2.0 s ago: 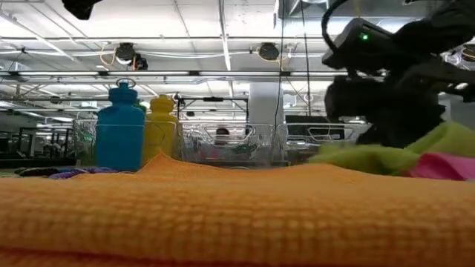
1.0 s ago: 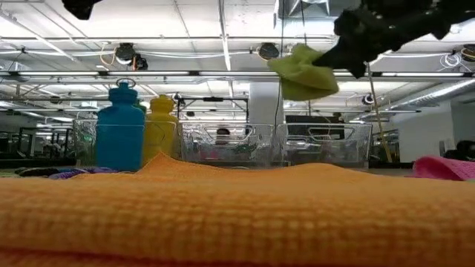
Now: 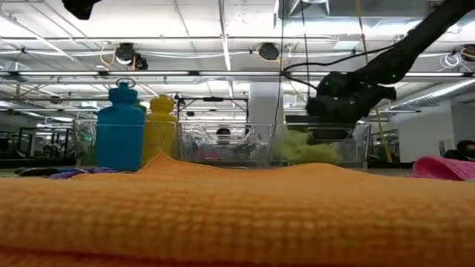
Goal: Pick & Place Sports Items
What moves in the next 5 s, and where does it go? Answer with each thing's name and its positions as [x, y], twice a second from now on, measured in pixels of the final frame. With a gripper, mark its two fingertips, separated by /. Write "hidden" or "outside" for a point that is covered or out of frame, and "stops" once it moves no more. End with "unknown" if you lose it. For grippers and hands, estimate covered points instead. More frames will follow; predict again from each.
pink cloth: [447, 169] [447, 169] [447, 169] [447, 169] [447, 169] [447, 169] [447, 169] [447, 169] [441, 166] [420, 169] [416, 170]
right gripper: [307, 142]/[312, 144] [311, 146]/[316, 148] [307, 147]/[315, 149] [307, 149]/[316, 151] [306, 149]/[313, 151] [292, 105]/[296, 106] [321, 70]/[344, 78] outside [474, 167]/[474, 171] [404, 145]/[411, 150] [391, 121]/[402, 126]

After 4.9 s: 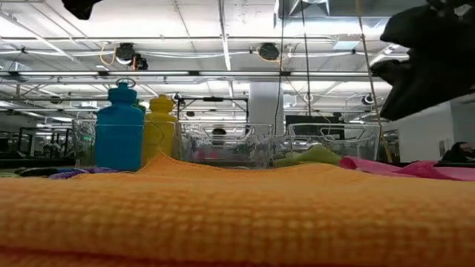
right gripper: [380, 115]/[392, 120] [433, 146]/[442, 150] [411, 128]/[421, 131] [430, 162]/[454, 169] [431, 171]/[446, 173] [443, 172]/[451, 171] [422, 132]/[431, 133] [412, 135]/[430, 133] [432, 168]/[450, 169] [447, 169]/[456, 170] [436, 162]/[444, 164]

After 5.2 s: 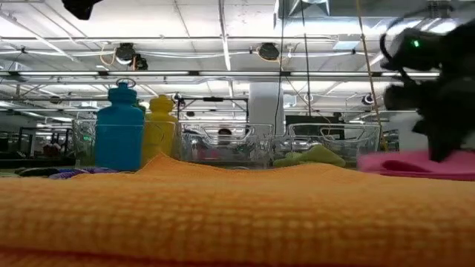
pink cloth: [419, 166] [405, 157] [402, 159] [405, 154] [394, 152] [383, 151] [380, 150] [408, 149] [431, 149] [442, 151] [442, 151]
right gripper: [431, 159]/[439, 162] [406, 143]/[412, 146] [410, 151]/[417, 154] [424, 142]/[431, 146] [415, 143]/[422, 147] [407, 144]/[413, 148] [411, 149]/[415, 152] [452, 159]/[457, 162] [468, 159]/[474, 162] outside outside

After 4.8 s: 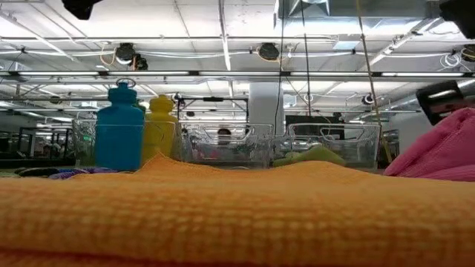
pink cloth: [442, 151] [442, 151] [446, 156] [452, 168] [451, 168] [450, 168] [451, 169] [453, 169] [456, 169] [425, 144] [345, 78]
right gripper: outside outside [456, 145]/[471, 147] outside outside [373, 118]/[442, 110] [392, 154]/[462, 148] [416, 177]/[474, 173] [452, 166]/[468, 164] [412, 136]/[428, 137] [358, 62]/[370, 67]

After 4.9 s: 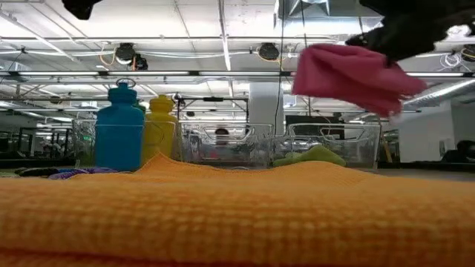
pink cloth: [354, 79] [317, 85] [309, 122] [307, 137] [309, 144] [310, 147] [312, 150] stops
right gripper: [375, 61]/[388, 66] [309, 73]/[314, 76] [305, 111]/[312, 114] [308, 131]/[319, 133] [308, 137]/[325, 140] [306, 140]/[327, 143] [301, 138]/[322, 141] [294, 122]/[305, 124] [292, 124]/[298, 126] [293, 147]/[299, 148] [288, 119]/[293, 122]

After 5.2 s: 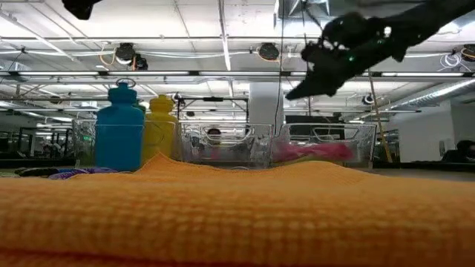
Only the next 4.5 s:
orange cloth: [237, 215] [237, 215] [282, 204] [356, 186] [401, 176] [402, 177] [402, 178] [405, 178] [410, 177] [415, 176]
right gripper: [285, 96]/[290, 100] [302, 113]/[327, 119] [349, 148]/[364, 152] [406, 162]/[419, 164] [440, 171]/[452, 172] [439, 173]/[450, 174] [437, 176]/[449, 176] [434, 175]/[450, 176] [431, 172]/[452, 174] [427, 170]/[454, 172]

